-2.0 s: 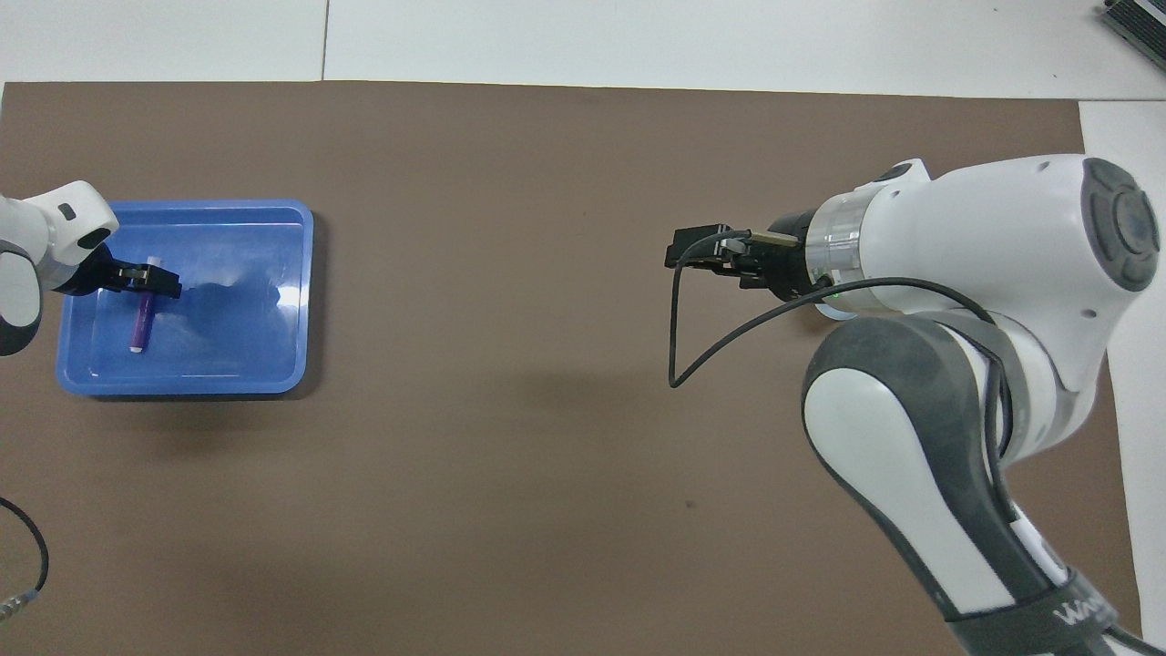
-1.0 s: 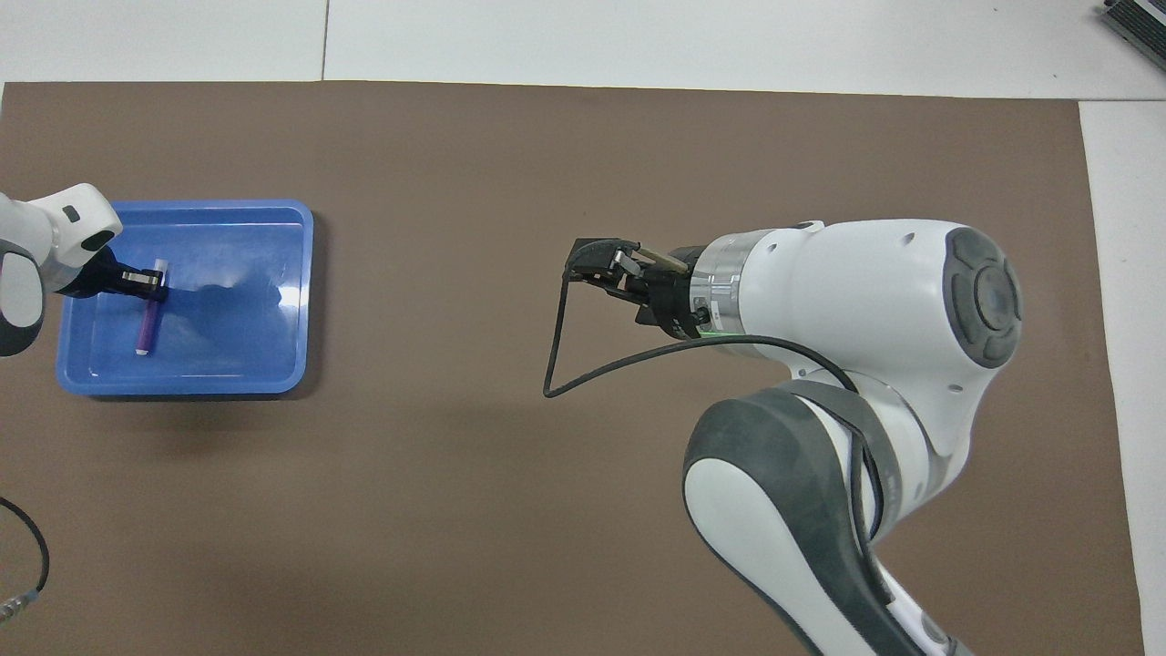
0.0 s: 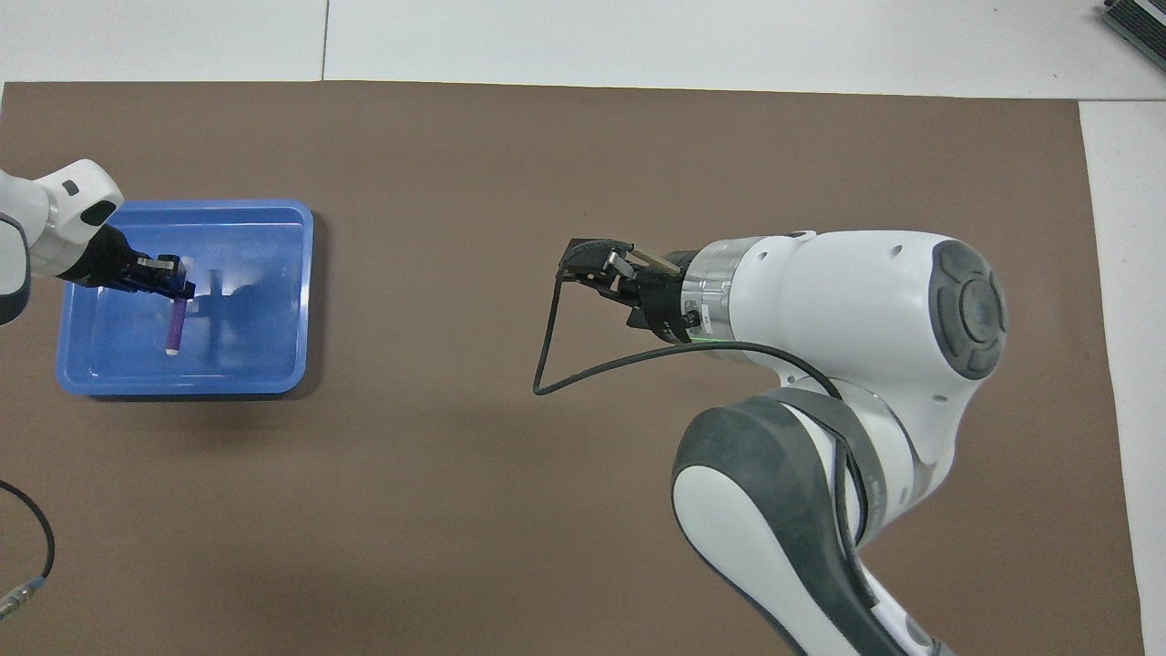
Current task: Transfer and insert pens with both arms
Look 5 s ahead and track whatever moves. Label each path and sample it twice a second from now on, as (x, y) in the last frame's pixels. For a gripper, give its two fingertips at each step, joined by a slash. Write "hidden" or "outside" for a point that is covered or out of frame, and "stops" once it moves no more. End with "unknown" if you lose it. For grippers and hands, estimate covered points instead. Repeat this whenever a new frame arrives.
purple pen: (180, 306) (201, 322) (237, 327) (299, 321) (374, 311) (424, 307) (475, 303) (493, 301) stops
robot's left gripper: (188, 290)/(177, 291) (207, 308)/(197, 311) (247, 317)/(238, 324) (319, 310)/(312, 321) (392, 309)/(386, 321) (443, 306)/(438, 319) (493, 298)/(489, 311) (499, 297)/(496, 310) stops
robot's right gripper: (629, 314)/(565, 271) (628, 316)/(564, 273) (626, 317)/(562, 273) (617, 323)/(554, 278) (617, 322)/(554, 277) (583, 312)/(522, 264) (560, 314)/(503, 268) (560, 309)/(508, 268) (548, 308)/(507, 274) (542, 301)/(515, 279) (537, 295)/(526, 286)

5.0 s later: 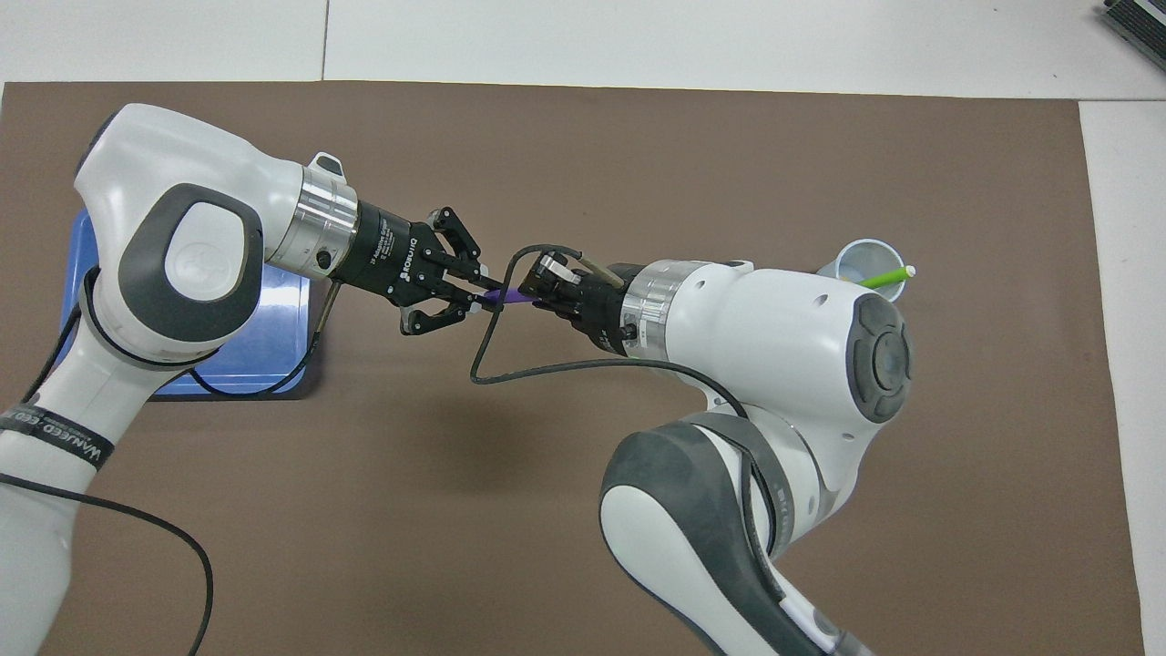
purple pen: (494, 295) (494, 295) (551, 286) (634, 268) (789, 233) (857, 224) (889, 246) (882, 259) (863, 271) (847, 281) (847, 281)
robot's left gripper: (501, 289)/(498, 303) (501, 287)/(497, 306) (477, 265)/(453, 338) (444, 265)/(398, 330) (392, 266)/(319, 304) (302, 253)/(210, 257) (247, 282)/(142, 273) (247, 286)/(141, 277) (222, 280)/(119, 279) (205, 280)/(100, 281) (206, 281)/(101, 281)
robot's right gripper: (537, 295)/(526, 286) (537, 295)/(526, 285) (565, 284)/(553, 277) (685, 252)/(672, 252) (822, 219)/(808, 226) (889, 209)/(876, 218) (909, 230)/(897, 238) (909, 243)/(897, 251) (926, 238)/(886, 264) (937, 225)/(880, 262) (935, 222)/(870, 261)

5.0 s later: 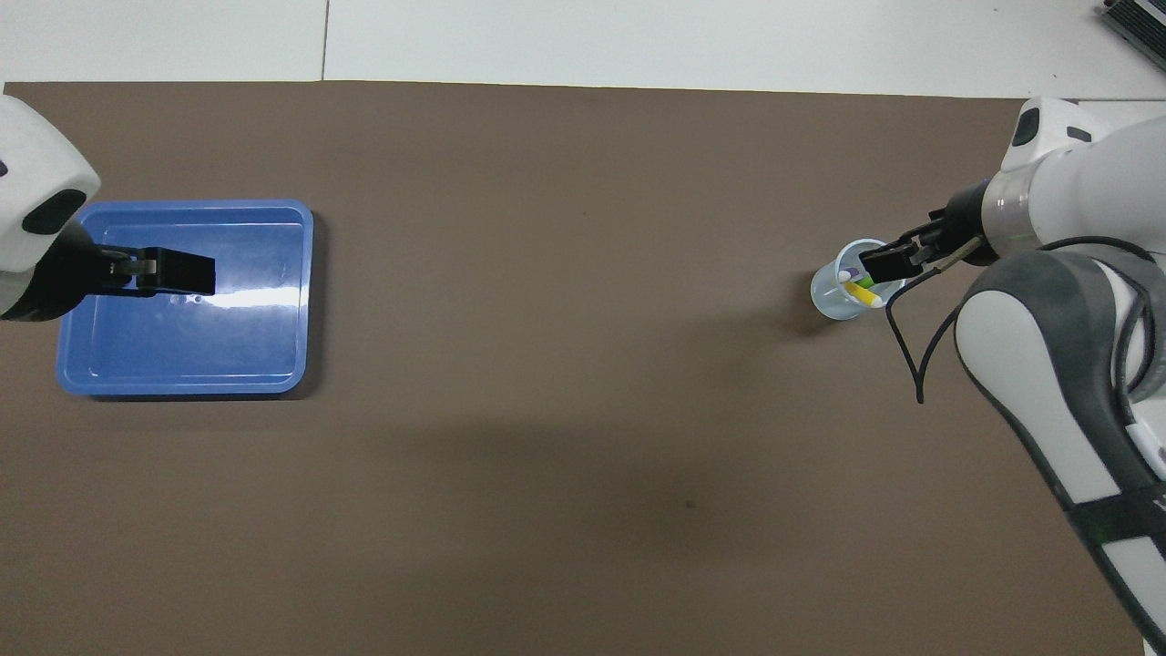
robot's right gripper: (940, 224)/(874, 262) (1006, 265)/(935, 303) (1016, 294)/(934, 329) (1026, 292)/(942, 325) (1025, 291)/(941, 324) (1049, 279)/(963, 309) (1051, 282)/(965, 312) (1091, 290)/(1003, 315) (1110, 291)/(1017, 318) (1104, 298)/(1013, 325) (1094, 290)/(1003, 317)

